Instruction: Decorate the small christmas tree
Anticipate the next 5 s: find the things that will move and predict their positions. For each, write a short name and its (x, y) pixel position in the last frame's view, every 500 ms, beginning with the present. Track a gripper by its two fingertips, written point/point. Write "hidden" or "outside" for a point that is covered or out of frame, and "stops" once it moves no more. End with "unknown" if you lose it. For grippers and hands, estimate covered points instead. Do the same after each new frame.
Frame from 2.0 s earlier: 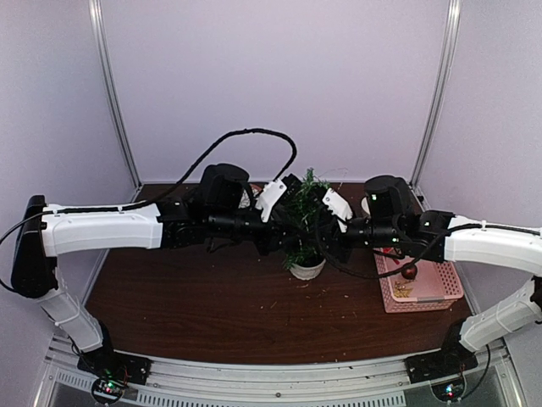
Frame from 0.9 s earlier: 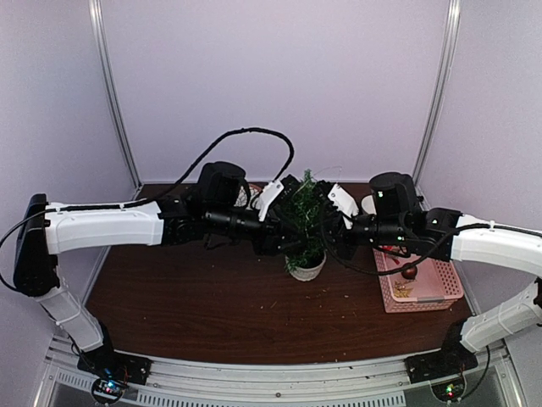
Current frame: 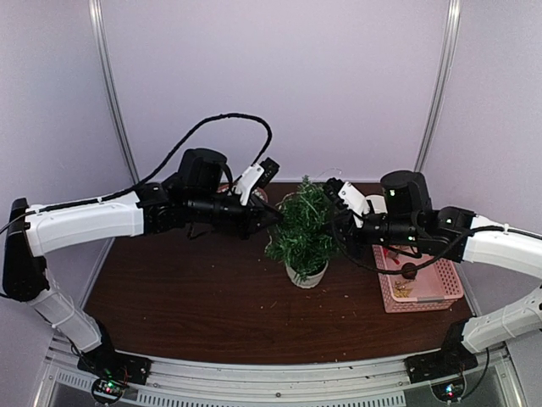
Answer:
copper-brown bauble: (409, 271) (409, 271) (409, 271) (409, 271) (409, 271) (409, 271) (409, 271) (408, 271) (402, 259) (387, 223) (373, 187)
robot's left gripper: (282, 218)/(282, 218) (278, 234)/(278, 234) (279, 236)/(279, 236) (270, 222)/(279, 232) (246, 221)/(263, 240) (220, 206)/(243, 213) (217, 208)/(241, 215) (218, 209)/(241, 216) (219, 207)/(242, 215) (220, 202)/(243, 212) (226, 199)/(246, 209)
robot's right gripper: (322, 229)/(322, 229) (324, 233)/(324, 232) (321, 245)/(323, 242) (326, 243)/(336, 229) (337, 244)/(355, 218) (388, 226)/(412, 220) (401, 259)/(425, 257) (401, 271)/(421, 270) (400, 268)/(415, 268) (394, 223)/(407, 226) (372, 187)/(382, 190)

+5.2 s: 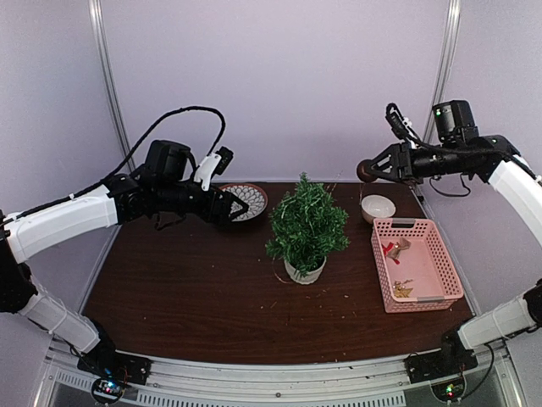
copper-brown bauble: (367, 170) (343, 171) (315, 172) (306, 173) (312, 175) (315, 177) (316, 176) (322, 187) (334, 208) (325, 213) (324, 206)
robot's right gripper: (365, 170)/(374, 174) (346, 173)/(353, 176) (310, 171)/(315, 172) (302, 178)/(311, 179) (311, 175)/(322, 176) (313, 176)/(324, 177) (315, 174)/(325, 176) (314, 173)/(322, 175) (335, 209)/(341, 209) (321, 214)/(330, 214) (322, 203)/(331, 203)

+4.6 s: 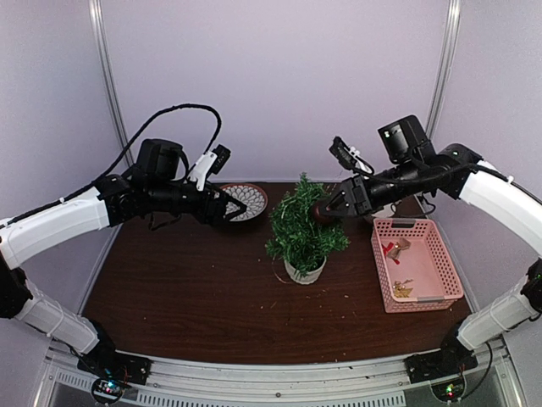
robot's left gripper: (228, 197)/(245, 209) (228, 197)/(245, 209) (228, 197)/(245, 209) (252, 200)/(261, 223) (315, 235)/(316, 255) (318, 222)/(319, 240) (324, 220)/(326, 237) (320, 215)/(322, 229) (321, 221)/(323, 234) (319, 225)/(320, 229) (313, 228)/(315, 238)
robot's right gripper: (321, 211)/(330, 210) (321, 204)/(331, 203) stops

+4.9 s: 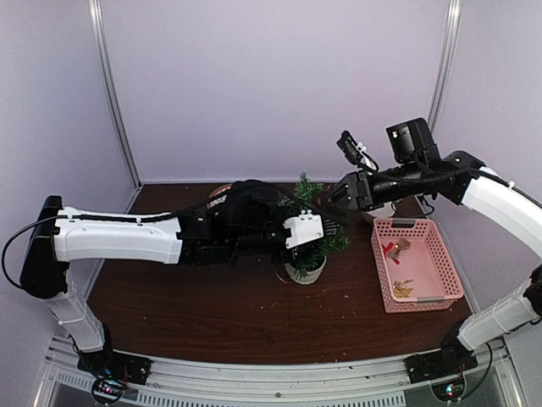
copper-brown bauble: (327, 202) (326, 202) (326, 202) (325, 201) (323, 200) (323, 199) (323, 201) (327, 207) (335, 206) (335, 208) (338, 221)
robot's left gripper: (314, 228)/(316, 237) (314, 227)/(316, 240) (314, 228)/(316, 236) (315, 230)/(315, 230) (304, 224)/(309, 238) (312, 224)/(317, 239) (313, 226)/(313, 226) (313, 225)/(313, 225) (312, 225)/(312, 225) (309, 229)/(309, 229) (307, 230)/(307, 230)
robot's right gripper: (323, 202)/(332, 203) (322, 201)/(330, 202) (322, 201)/(330, 202) (322, 202)/(330, 202) (320, 199)/(328, 200) (319, 198)/(325, 199) (318, 199)/(325, 200) (324, 208)/(331, 209) (332, 204)/(340, 205) (329, 207)/(338, 209) (330, 212)/(343, 214)

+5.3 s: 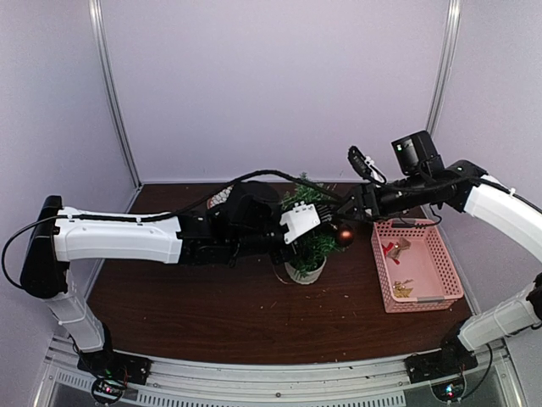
beige burlap bow: (398, 248) (398, 248) (398, 248) (398, 248) (398, 248) (400, 247) (401, 245) (403, 244) (410, 245) (407, 219) (368, 217)
robot's left gripper: (308, 228)/(310, 234) (288, 188)/(300, 214) (240, 177)/(257, 190) (239, 181)/(256, 193) (239, 182)/(256, 195) (239, 184)/(256, 196) (239, 184)/(256, 197) (240, 185)/(256, 198) (240, 184)/(256, 198) (242, 184)/(256, 198) (294, 192)/(297, 211)
robot's right gripper: (332, 213)/(347, 215) (358, 192)/(373, 198) (393, 234)/(406, 236) (406, 250)/(414, 253) (401, 247)/(407, 250) (403, 248)/(403, 248) (403, 237)/(409, 239) (400, 239)/(406, 241) (406, 243)/(406, 243) (411, 211)/(411, 211) (352, 187)/(352, 188)

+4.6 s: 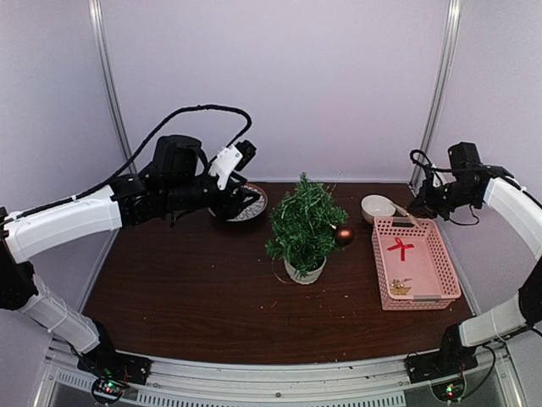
beige burlap bow: (406, 215) (362, 217) (335, 222) (326, 248) (313, 289) (302, 323) (300, 328) (300, 328) (300, 330) (287, 339) (281, 340)
robot's left gripper: (246, 183)/(259, 198) (302, 196)/(303, 214) (323, 224)/(321, 239) (331, 226)/(329, 239) (322, 233)/(322, 233) (298, 224)/(298, 229) (257, 287)/(256, 300) (299, 333)/(295, 344) (311, 330)/(307, 343) (291, 338)/(289, 346) (286, 331)/(283, 344)
robot's right gripper: (407, 209)/(407, 209) (348, 191)/(348, 192) (329, 217)/(329, 217) (327, 220)/(327, 220) (319, 216)/(329, 222) (342, 171)/(355, 181) (376, 202)/(388, 207) (393, 207)/(405, 212) (399, 212)/(409, 217) stops

